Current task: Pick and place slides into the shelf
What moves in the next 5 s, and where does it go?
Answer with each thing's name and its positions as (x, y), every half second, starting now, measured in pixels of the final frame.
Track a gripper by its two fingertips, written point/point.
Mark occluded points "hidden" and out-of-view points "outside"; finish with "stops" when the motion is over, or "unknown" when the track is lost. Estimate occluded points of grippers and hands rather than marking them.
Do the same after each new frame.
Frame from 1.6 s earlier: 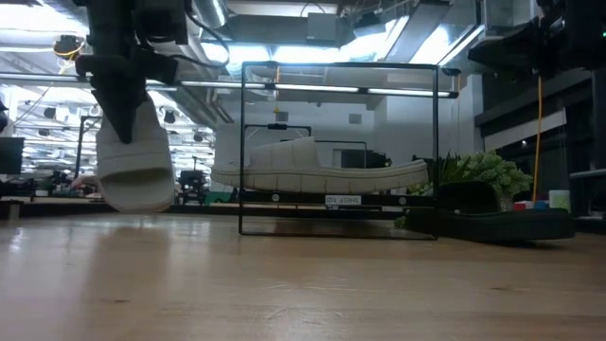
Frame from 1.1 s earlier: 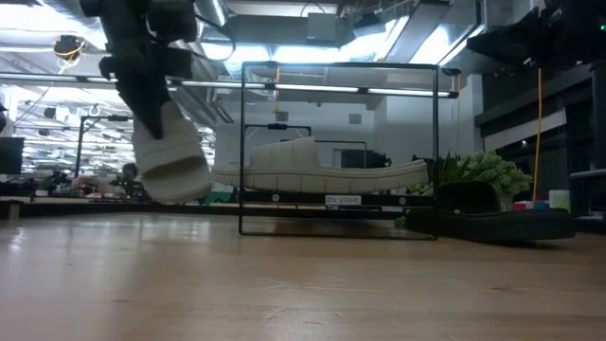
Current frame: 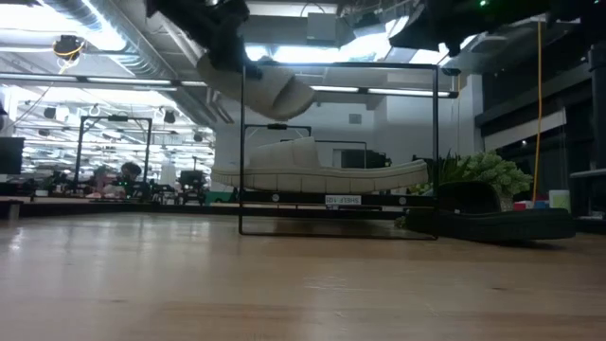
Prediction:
white slide sandal: (256, 85) (279, 63) (301, 40) (315, 28) (317, 28) (317, 33) (318, 44) (317, 57) (320, 56) (322, 68) (325, 94)
robot's left gripper: (262, 76)/(262, 76) (299, 45)/(299, 45) (312, 22)/(312, 22) (323, 13)/(323, 13) (331, 15)/(331, 15) (327, 36)/(329, 32) (311, 41)/(314, 38) (280, 33)/(282, 30) (278, 31)/(279, 29) (278, 30)/(280, 29) (281, 25)/(282, 22)
robot's right gripper: (390, 46)/(391, 47) (365, 55)/(370, 59) (359, 47)/(364, 52) (359, 30)/(364, 36) (363, 30)/(365, 32) (364, 28)/(365, 29) (371, 22)/(373, 24) (363, 45)/(365, 45) (365, 32)/(365, 33) (362, 46)/(361, 47) (351, 63)/(350, 63)

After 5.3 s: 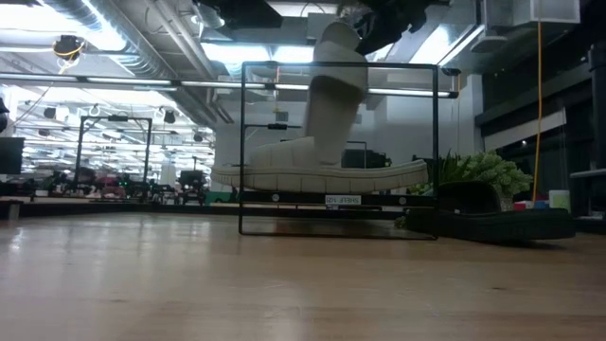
white slide sandal: (334, 99) (333, 108) (332, 118) (331, 128) (326, 122) (313, 107) (313, 107) (315, 109) (318, 111) (316, 109) (312, 104)
robot's left gripper: (281, 25)/(282, 22) (282, 22)/(283, 19) (282, 22)/(283, 18) (282, 23)/(283, 19) (278, 32)/(280, 28) (288, 37)/(290, 33) (307, 34)/(308, 30) (305, 42)/(307, 38) (302, 49)/(306, 41) (299, 52)/(304, 46) (300, 57)/(305, 51)
robot's right gripper: (356, 60)/(355, 61) (361, 63)/(359, 64) (350, 92)/(349, 93) (345, 101)/(344, 102) (343, 94)/(342, 95) (332, 68)/(331, 69) stops

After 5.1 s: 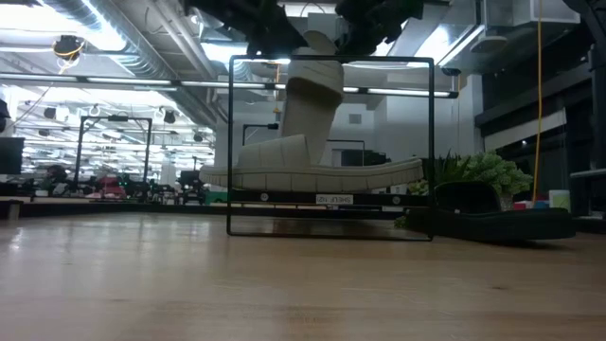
white slide sandal: (311, 103) (311, 102) (306, 101) (296, 94) (283, 80) (271, 75) (259, 70) (256, 74) (259, 85) (261, 95) (273, 110)
robot's left gripper: (301, 55)/(306, 48) (308, 42)/(311, 34) (314, 51)/(315, 49) (307, 45)/(308, 44) (291, 31)/(292, 30) (265, 18)/(266, 17) (239, 20)/(241, 18) (226, 26)/(227, 24) (224, 25)/(225, 22) (232, 49)/(233, 47) (239, 67)/(241, 64)
robot's right gripper: (332, 65)/(331, 66) (331, 65)/(330, 66) (329, 62)/(328, 63) (323, 61)/(320, 63) (317, 56)/(316, 58) (323, 64)/(322, 66) (322, 68)/(322, 68) (306, 81)/(306, 82) (336, 55)/(336, 55) (365, 79)/(365, 79) (376, 93)/(377, 93)

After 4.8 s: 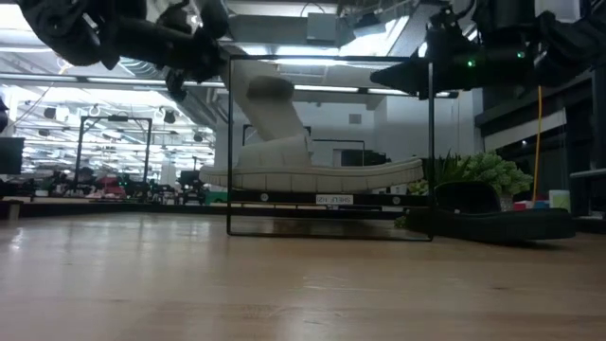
white slide sandal: (269, 106) (278, 116) (287, 128) (297, 132) (294, 134) (298, 137) (304, 140) (309, 142) (311, 144) (310, 147) (309, 150)
white slide sandal: (311, 169) (311, 169) (311, 169) (311, 169) (311, 169) (318, 168) (324, 168) stops
black metal shelf: (330, 148) (330, 148) (330, 148) (330, 148) (330, 148) (339, 147) (347, 146) stops
robot's left gripper: (238, 66)/(240, 64) (241, 79)/(243, 76) (249, 101)/(251, 99) (258, 107)/(260, 104) (254, 114)/(256, 111) (255, 126)/(261, 120) (262, 127)/(271, 117) (270, 130)/(278, 119) (265, 129)/(274, 119) (262, 133)/(272, 125) (247, 122)/(256, 113)
robot's right gripper: (372, 82)/(372, 82) (377, 98)/(378, 98) (378, 104)/(378, 104) (379, 112)/(379, 112) (378, 107)/(378, 107) (378, 105)/(378, 106) (378, 105)/(378, 106) (378, 105)/(378, 106) (378, 106)/(378, 106) (378, 108)/(378, 108) (379, 111)/(379, 111)

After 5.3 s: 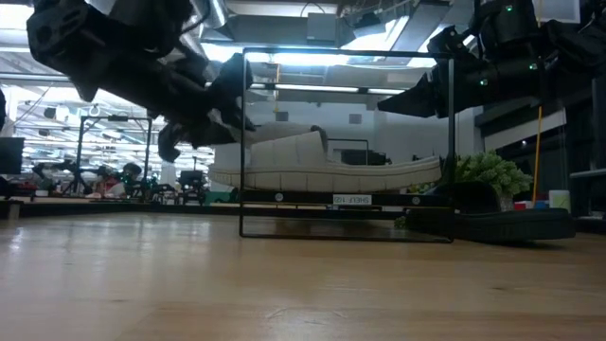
white slide sandal: (309, 152) (318, 156) (328, 160) (335, 163) (336, 163) (338, 163) (341, 163) stops
white slide sandal: (324, 168) (330, 167) (335, 167) (340, 167) (340, 167) (342, 167) stops
black metal shelf: (347, 146) (352, 145) (357, 145) (362, 144) stops
robot's left gripper: (246, 139)/(256, 130) (253, 158)/(263, 148) (252, 174)/(262, 165) (247, 177)/(257, 167) (241, 166)/(251, 156) (239, 176)/(249, 166) (242, 171)/(252, 162) (242, 171)/(252, 162) (237, 175)/(254, 160) (232, 177)/(252, 159) (237, 153)/(254, 139)

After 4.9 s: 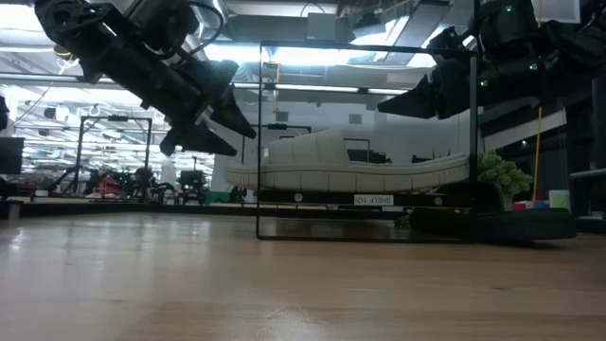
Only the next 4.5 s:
robot's left gripper: (237, 154)/(254, 138) (237, 153)/(254, 139) (237, 153)/(254, 139) (237, 153)/(254, 139) (237, 153)/(254, 139) (250, 149)/(259, 136) (248, 149)/(256, 141) (255, 140)/(262, 131) stops
robot's right gripper: (379, 112)/(379, 112) (381, 122)/(381, 122) (381, 119)/(381, 119) (380, 117)/(380, 117) (385, 124)/(385, 124) (388, 128)/(389, 128) (390, 135)/(390, 135) stops

